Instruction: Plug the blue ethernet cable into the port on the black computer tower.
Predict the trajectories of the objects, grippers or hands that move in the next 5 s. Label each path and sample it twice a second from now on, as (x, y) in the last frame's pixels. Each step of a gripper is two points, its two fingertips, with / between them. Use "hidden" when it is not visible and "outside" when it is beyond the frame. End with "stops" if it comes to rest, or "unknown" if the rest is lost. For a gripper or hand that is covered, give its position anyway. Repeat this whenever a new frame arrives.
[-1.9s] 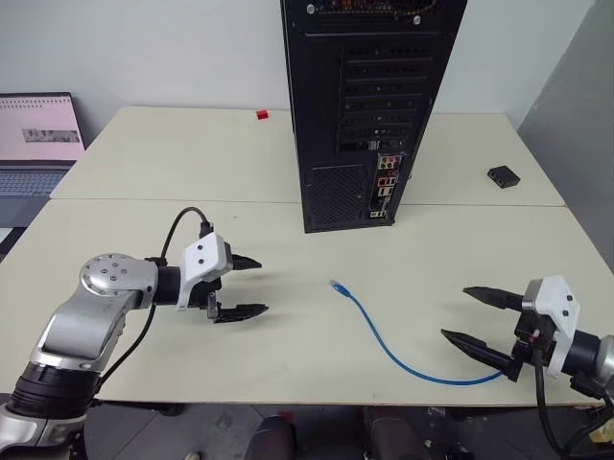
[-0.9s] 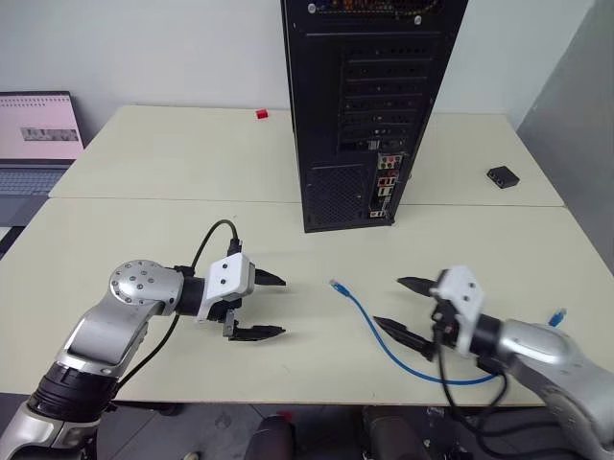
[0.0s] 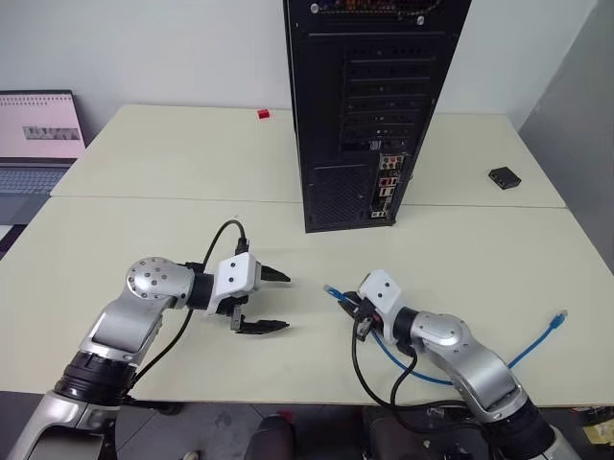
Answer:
blue ethernet cable: (441, 349) (436, 346) (437, 342) (437, 342) (443, 344) (446, 336) (448, 330) (449, 327) (452, 325) (459, 321) (464, 305)
left gripper: (292, 280)/(290, 325) (312, 279)/(307, 323) (318, 291)/(314, 315) (316, 296)/(314, 307) (321, 294)/(319, 302) (330, 277)/(328, 286) (332, 267)/(330, 276) (333, 263)/(331, 272) (329, 254)/(333, 272) (318, 232)/(335, 274) (313, 216)/(346, 253)
right gripper: (343, 293)/(338, 302) (334, 297)/(331, 304) (329, 296)/(326, 303) (326, 298)/(323, 304) (346, 280)/(337, 306) (352, 263)/(335, 287) (346, 261)/(329, 279) (338, 263)/(330, 273) (343, 258)/(341, 264) (365, 243)/(363, 248) (381, 215)/(379, 220)

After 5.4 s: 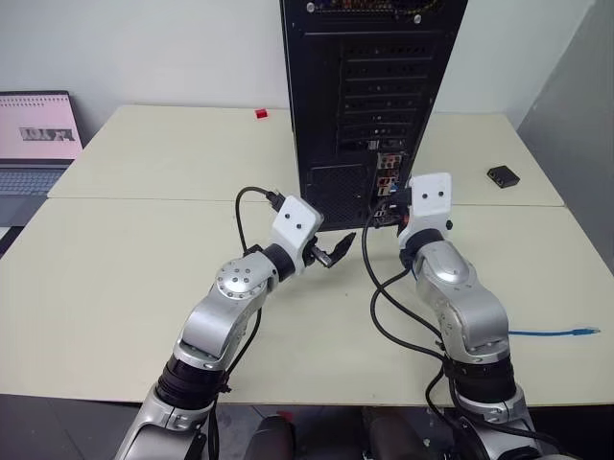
blue ethernet cable: (468, 290) (462, 286) (460, 286) (461, 286) (461, 286) (460, 286) (457, 284) (449, 279) (450, 280) (454, 282) (455, 283)
left gripper: (310, 203)/(356, 232) (311, 202)/(356, 230) (311, 201)/(357, 231) (312, 202)/(363, 232) (312, 203)/(365, 233) (311, 203)/(365, 234) (311, 203)/(365, 233) (311, 202)/(364, 234) (309, 202)/(361, 233) (303, 199)/(346, 231) (295, 190)/(318, 225)
right gripper: (393, 191)/(390, 195) (387, 187)/(384, 192) (386, 187)/(383, 192) (387, 188)/(384, 192) (387, 188)/(384, 193) (386, 188)/(383, 193) (384, 185)/(381, 190) (378, 181)/(375, 186) (385, 181)/(373, 190) (408, 188)/(377, 205) (440, 190)/(403, 218)

